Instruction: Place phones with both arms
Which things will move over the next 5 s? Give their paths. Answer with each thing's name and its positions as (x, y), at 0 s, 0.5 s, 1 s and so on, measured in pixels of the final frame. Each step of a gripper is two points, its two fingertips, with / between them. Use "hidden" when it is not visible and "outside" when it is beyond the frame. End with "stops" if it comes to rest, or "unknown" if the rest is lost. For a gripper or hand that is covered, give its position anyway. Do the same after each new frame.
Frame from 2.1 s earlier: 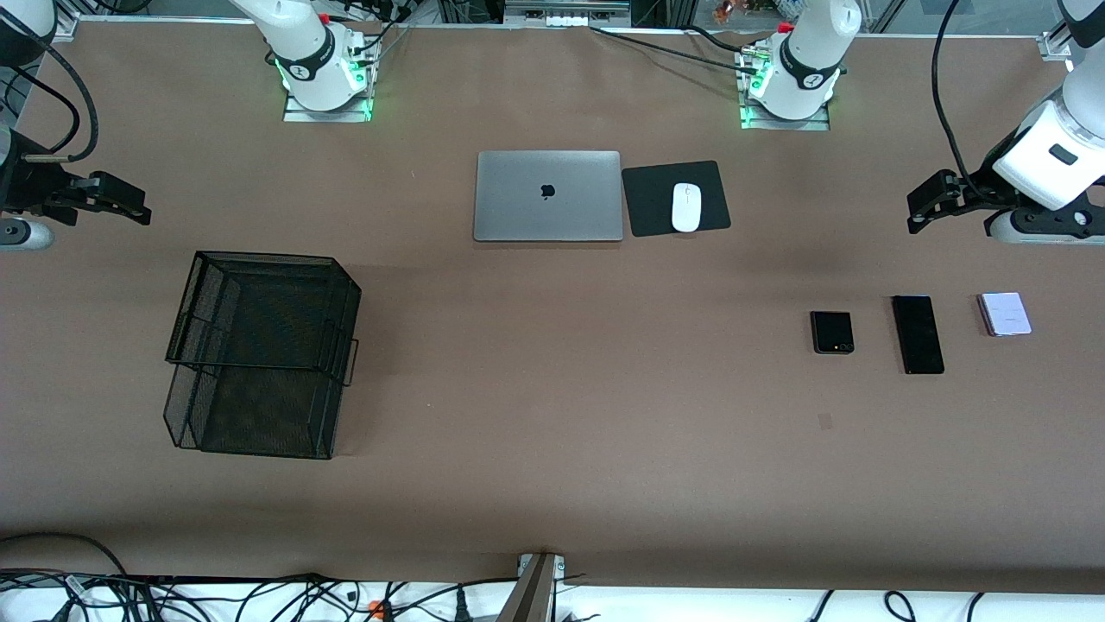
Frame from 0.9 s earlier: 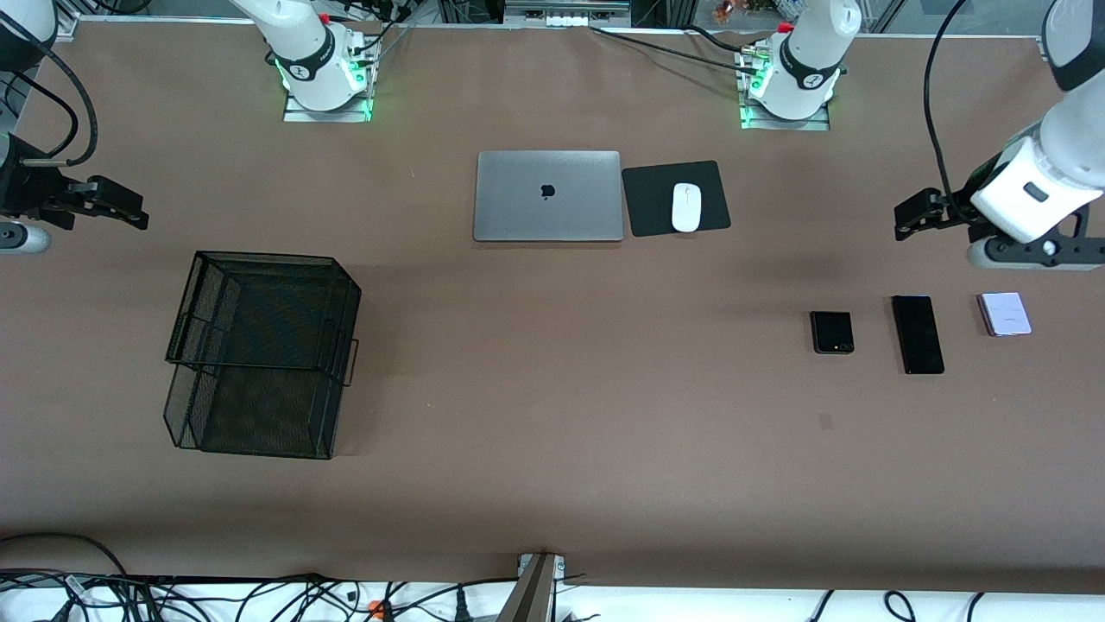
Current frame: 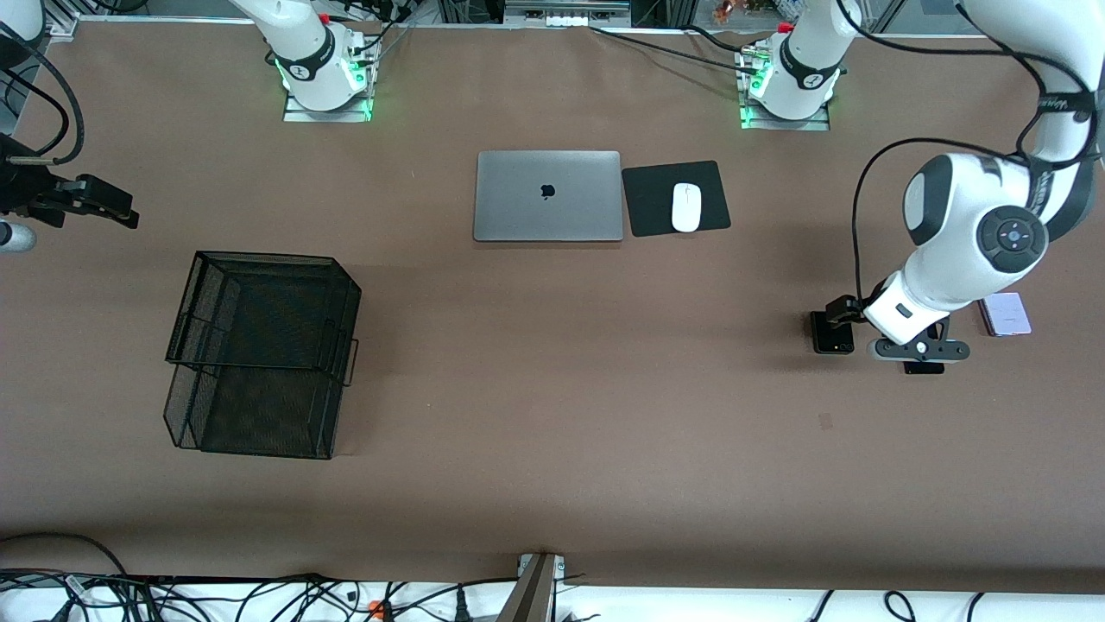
small black folded phone: (832, 332) (832, 332) (832, 332) (832, 332) (832, 332) (832, 333) (820, 335) hidden hidden hidden (551, 314)
robot's left gripper: (833, 323)/(886, 325) (803, 325)/(848, 327) (804, 326)/(849, 328) (806, 327)/(849, 328) (807, 331)/(851, 331) (808, 334)/(847, 334) (805, 334)/(843, 336) (675, 314)/(715, 323) (530, 303)/(566, 311) (562, 312)/(609, 317) (764, 334)/(819, 333)
robot's right gripper: (65, 222)/(133, 223) (65, 222)/(133, 223) (65, 222)/(133, 223) (65, 222)/(133, 223) (65, 222)/(133, 223) (65, 222)/(133, 224) (65, 222)/(133, 224) (65, 222)/(133, 224) (66, 223)/(134, 224) (69, 227)/(137, 228) (245, 249)/(307, 255)

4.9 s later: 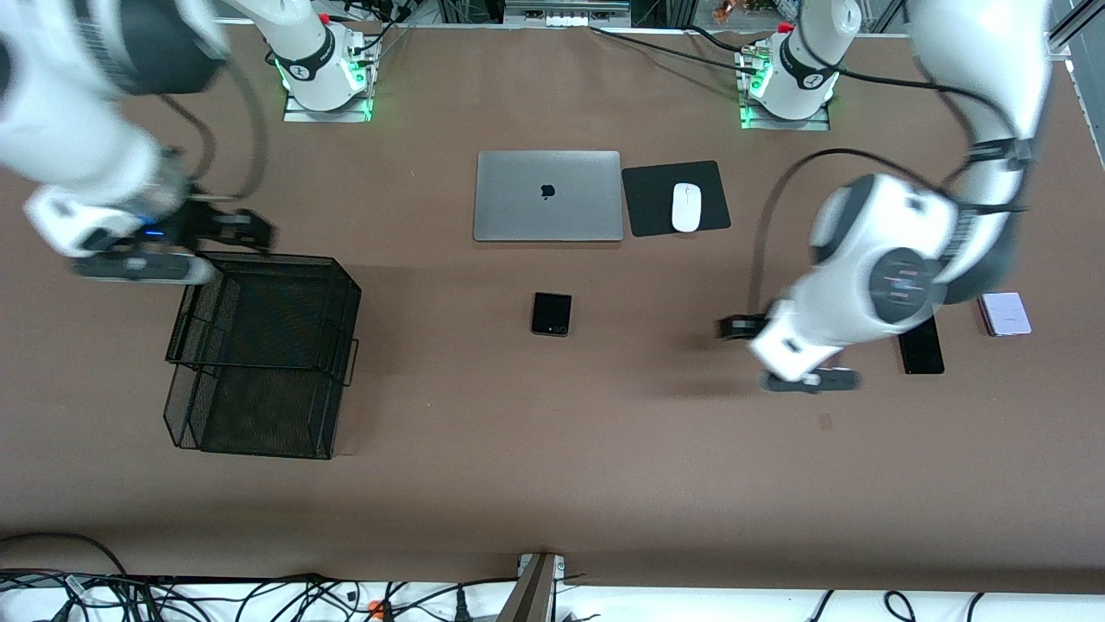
small black folded phone: (551, 314) (551, 314) (551, 314) (551, 314) (551, 314) (531, 306) (431, 288) (248, 281) (222, 300) (228, 307) (228, 308)
long black smartphone: (917, 333) (917, 333) (917, 333) (917, 333) (913, 336) (901, 335) (833, 321) (667, 310) (559, 300) (537, 297) (537, 297)
robot's left gripper: (731, 333)/(785, 332) (890, 348)/(946, 347) (903, 355)/(954, 358) (892, 335)/(937, 336) (896, 335)/(932, 336) (886, 334)/(924, 338) (826, 310)/(865, 320) (647, 301)/(683, 311) (521, 289)/(555, 296) (563, 315)/(607, 318) (765, 333)/(816, 325)
robot's right gripper: (204, 249)/(268, 253) (426, 247)/(484, 256) (516, 271)/(568, 281) (525, 308)/(570, 319) (528, 318)/(569, 328) (527, 311)/(564, 320) (397, 283)/(445, 289) (200, 285)/(247, 284) (204, 314)/(246, 312) (190, 322)/(243, 319) (223, 303)/(281, 305)

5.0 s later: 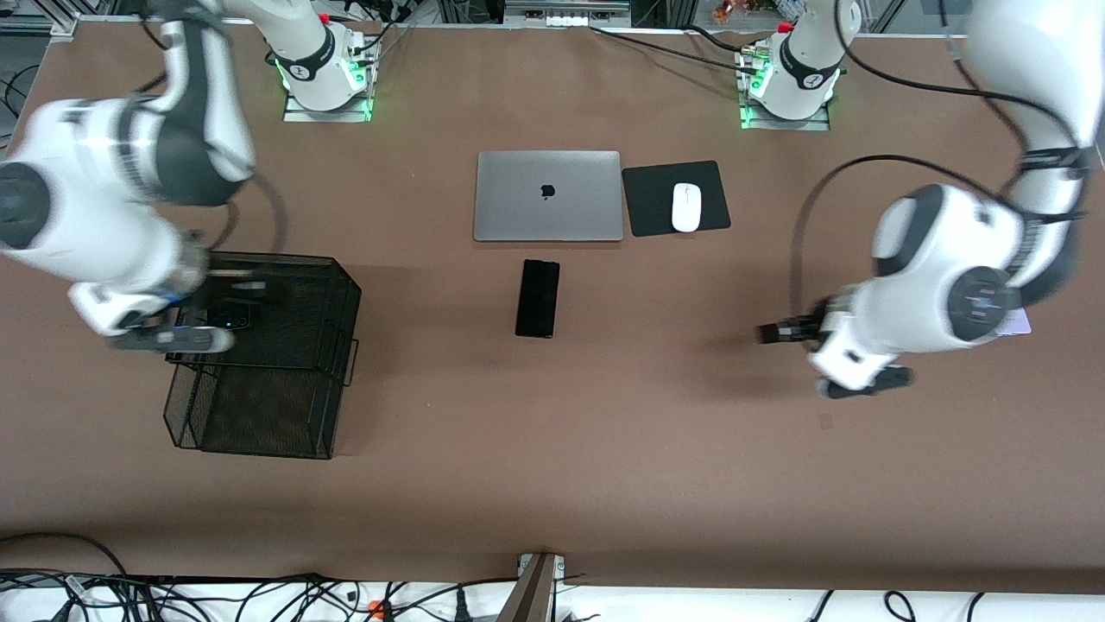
long black smartphone: (537, 297) (537, 297) (537, 297) (537, 297) (539, 299) (497, 288) (410, 297) (320, 307) (287, 313) stops
lavender folded phone: (1005, 313) (1005, 313) (1005, 313) (1005, 313) (1006, 314) (1016, 336) (839, 330) (649, 322) (554, 317) (543, 321) (542, 321)
robot's left gripper: (760, 333)/(811, 325) (939, 352)/(995, 347) (990, 338)/(1039, 335) (986, 321)/(1030, 319) (985, 319)/(1023, 318) (989, 337)/(1034, 343) (849, 362)/(895, 375) (620, 328)/(661, 335) (524, 313)/(562, 317) (553, 339)/(598, 339) (697, 311)/(752, 319)
robot's right gripper: (219, 304)/(277, 305) (437, 283)/(489, 294) (521, 287)/(567, 299) (513, 300)/(555, 312) (522, 303)/(556, 312) (476, 286)/(518, 295) (275, 296)/(324, 296) (253, 315)/(297, 312) (264, 318)/(309, 318) (250, 313)/(303, 311) (326, 306)/(383, 300)

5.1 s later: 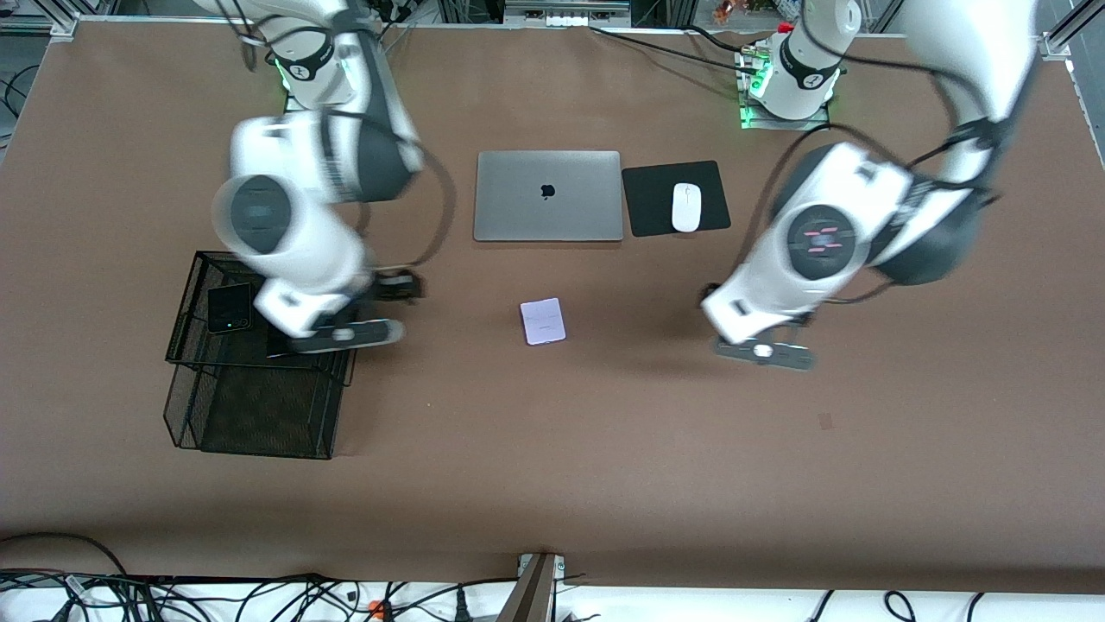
lavender folded phone: (542, 321) (542, 321) (542, 321) hidden hidden (489, 322) (339, 332) (196, 376) (221, 421) (249, 416) (254, 414)
robot's left gripper: (719, 310)/(775, 320) (861, 287)/(929, 300) (928, 249)/(1002, 254) (915, 246)/(988, 252) stops
robot's right gripper: (352, 307)/(408, 300) (505, 307)/(555, 294) (509, 328)/(555, 316) (522, 330)/(565, 318) (524, 332)/(561, 323) (478, 318)/(522, 313) (299, 330)/(350, 333) (167, 383)/(220, 382) (195, 430)/(244, 424) (228, 423)/(272, 417) (216, 417)/(265, 413)

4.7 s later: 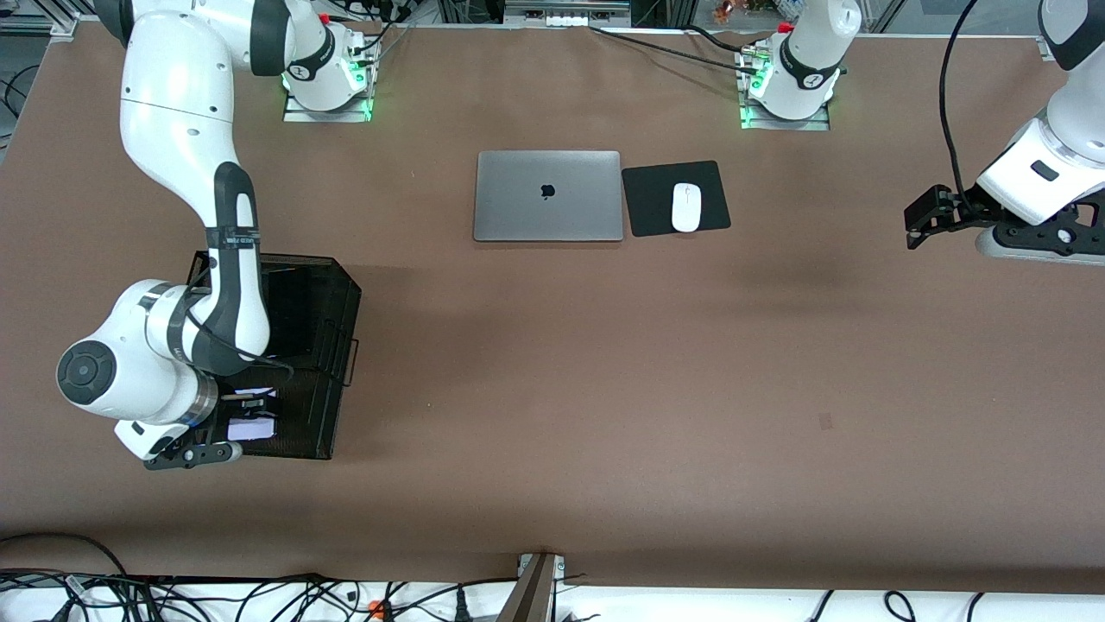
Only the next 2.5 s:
robot's right gripper: (231, 420)/(274, 415) (189, 412)/(241, 407) (122, 341)/(184, 335) (102, 272)/(168, 272) (87, 237)/(153, 240) (83, 231)/(150, 235)

